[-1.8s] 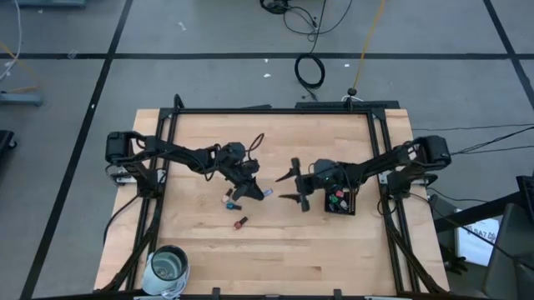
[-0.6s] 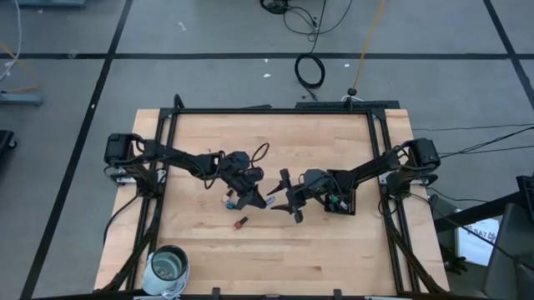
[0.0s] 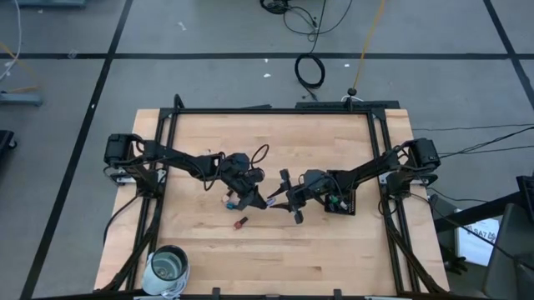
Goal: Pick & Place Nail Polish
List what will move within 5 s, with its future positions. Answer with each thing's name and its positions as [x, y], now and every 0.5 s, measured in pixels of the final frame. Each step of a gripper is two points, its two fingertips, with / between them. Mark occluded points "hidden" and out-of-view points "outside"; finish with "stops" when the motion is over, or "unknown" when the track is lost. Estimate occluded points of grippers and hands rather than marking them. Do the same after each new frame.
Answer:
light blue nail polish bottle: [270, 203] [270, 206] [274, 204] [296, 190] [325, 191] [342, 197] [346, 197] stops
robot's left gripper: [266, 207]/[266, 208] [266, 209]/[265, 210] [271, 199]/[269, 204] [263, 179]/[263, 185] [265, 173]/[266, 179] [267, 171]/[268, 177] [268, 170]/[269, 176] [268, 169]/[269, 176] [252, 158]/[254, 164] [238, 155]/[244, 160] [234, 157]/[242, 165]
robot's right gripper: [269, 206]/[266, 199] [270, 208]/[268, 204] [273, 212]/[272, 208] [298, 187]/[297, 183] [326, 192]/[326, 189] [347, 199]/[347, 196] [348, 205]/[349, 202] [332, 189]/[334, 182] [321, 166]/[323, 158] [317, 166]/[319, 158] [316, 168]/[319, 159]

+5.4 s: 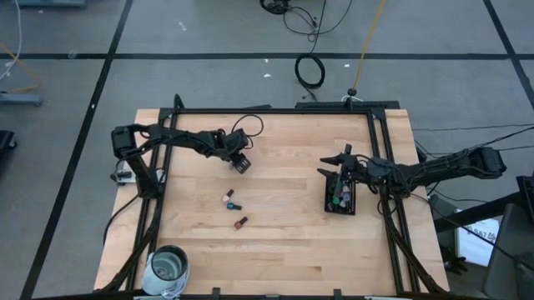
robot's left gripper: [232, 161]/[237, 166] [228, 166]/[232, 170] [222, 167]/[226, 171] [229, 159]/[233, 163] [237, 186]/[242, 194] [220, 181]/[227, 186] [220, 185]/[224, 188] [219, 186]/[223, 190] [217, 183]/[225, 190] [224, 180]/[230, 185] [226, 182]/[228, 184]

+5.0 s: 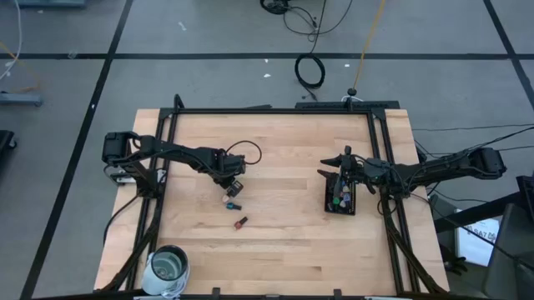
purple nail polish bottle: hidden hidden [272, 163] [274, 161] [276, 159] [278, 159] [280, 159] [280, 160] [281, 160] [290, 170] [321, 180]
robot's left gripper: [226, 182]/[228, 184] [239, 171]/[240, 172] [269, 161]/[270, 163] [272, 152]/[272, 154] [273, 153]/[273, 155] [277, 155]/[277, 156] [278, 157]/[278, 159] [278, 161]/[279, 164] [281, 160]/[286, 176] [286, 151]/[292, 171] [279, 148]/[282, 168]
robot's right gripper: [316, 170]/[319, 162] [316, 170]/[318, 163] [313, 171]/[315, 164] [291, 163]/[294, 156] [277, 160]/[280, 155] [276, 159]/[279, 153] [276, 161]/[278, 158] [276, 164]/[277, 161] [278, 159]/[279, 156] [284, 177]/[285, 174] [322, 179]/[322, 175]

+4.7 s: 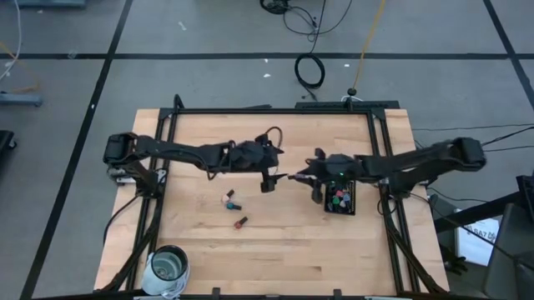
purple nail polish bottle: [295, 177] [339, 182] [339, 188] [337, 207] stops
robot's left gripper: [284, 153]/[288, 174] [275, 148]/[278, 167] [273, 148]/[276, 165] [272, 151]/[276, 169] [248, 171]/[251, 188] [225, 178]/[233, 193] [226, 181]/[235, 195] [222, 185]/[230, 199] [224, 190]/[227, 194] [229, 190]/[230, 191] [261, 169]/[262, 171]
robot's right gripper: [295, 178]/[296, 174] [337, 187]/[338, 184] [346, 204]/[347, 201] [340, 206]/[343, 196] [311, 186]/[312, 173] [310, 179]/[312, 166] [311, 183]/[311, 170] [311, 183]/[311, 170] [311, 183]/[311, 170] [311, 183]/[311, 171] [310, 179]/[312, 167]

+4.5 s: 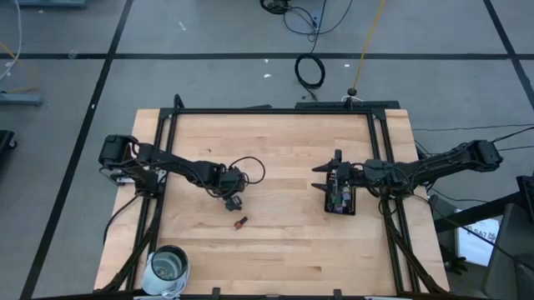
pale pink nail polish bottle: hidden hidden hidden [290, 168] [291, 169] [291, 170] [291, 171] [291, 172] [292, 174] [292, 175] [319, 191]
robot's left gripper: [229, 190]/[230, 191] [261, 169]/[262, 171] [290, 166]/[290, 168] [295, 168]/[295, 170] [296, 169]/[296, 171] [295, 170]/[295, 172] [295, 171]/[295, 173] [295, 172]/[295, 174] [295, 170]/[295, 174] [292, 152]/[295, 168] [281, 148]/[286, 165]
robot's right gripper: [311, 183]/[311, 171] [310, 179]/[312, 167] [312, 170]/[316, 159] [304, 174]/[307, 162] [292, 178]/[295, 163] [282, 181]/[284, 166] [282, 180]/[283, 166] [282, 177]/[283, 169] [282, 176]/[283, 170] [284, 178]/[285, 173] [311, 194]/[311, 189]

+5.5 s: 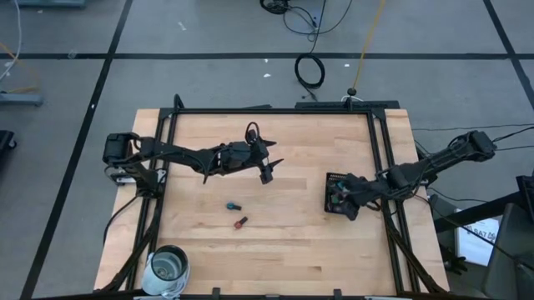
teal nail polish bottle: [234, 207] [234, 207] [234, 207] [234, 207] hidden hidden hidden hidden [285, 187] [290, 182] [296, 182]
robot's left gripper: [278, 143]/[284, 159] [278, 143]/[284, 159] [275, 151]/[281, 166] [261, 178]/[263, 194] [238, 197]/[237, 212] [239, 200]/[237, 215] [233, 205]/[233, 214] [236, 207]/[236, 209] [279, 194]/[279, 196] [293, 182]/[292, 184] [301, 180]/[300, 182]
robot's right gripper: [338, 206]/[341, 203] [337, 205]/[342, 198] [324, 195]/[327, 186] [317, 178]/[320, 165] [317, 178]/[320, 165] [317, 179]/[319, 167] [317, 179]/[319, 167] [316, 179]/[319, 167] [315, 178]/[318, 167] [310, 179]/[313, 167] [296, 186]/[298, 174]

